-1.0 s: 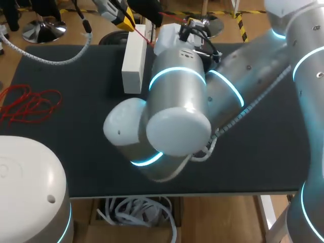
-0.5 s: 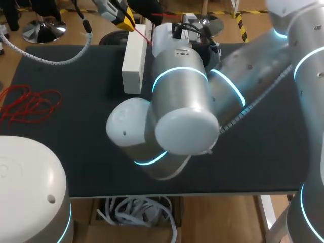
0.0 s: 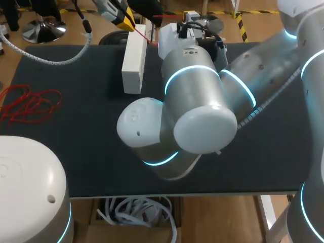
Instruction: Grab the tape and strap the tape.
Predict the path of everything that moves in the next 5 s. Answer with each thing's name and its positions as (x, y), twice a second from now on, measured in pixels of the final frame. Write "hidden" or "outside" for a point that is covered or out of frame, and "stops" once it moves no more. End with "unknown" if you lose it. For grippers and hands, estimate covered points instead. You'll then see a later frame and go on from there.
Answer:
robot's right gripper: (188, 17) (187, 13) (175, 15) (174, 17) (172, 15) (168, 15) (165, 18) (162, 19) (156, 19) (150, 21) (147, 22)

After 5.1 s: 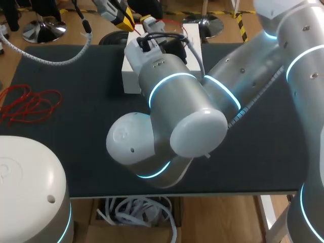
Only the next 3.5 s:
red cord loop: (161, 32) (160, 33) (161, 32) (161, 31) (155, 35) (126, 57) (87, 76) (65, 82)
robot's left gripper: (131, 25) (131, 25) (131, 25) (131, 24) (131, 25) (98, 49) (63, 70) (25, 73)
robot's right gripper: (146, 22) (144, 23) (144, 23) (146, 22) (152, 26) stops

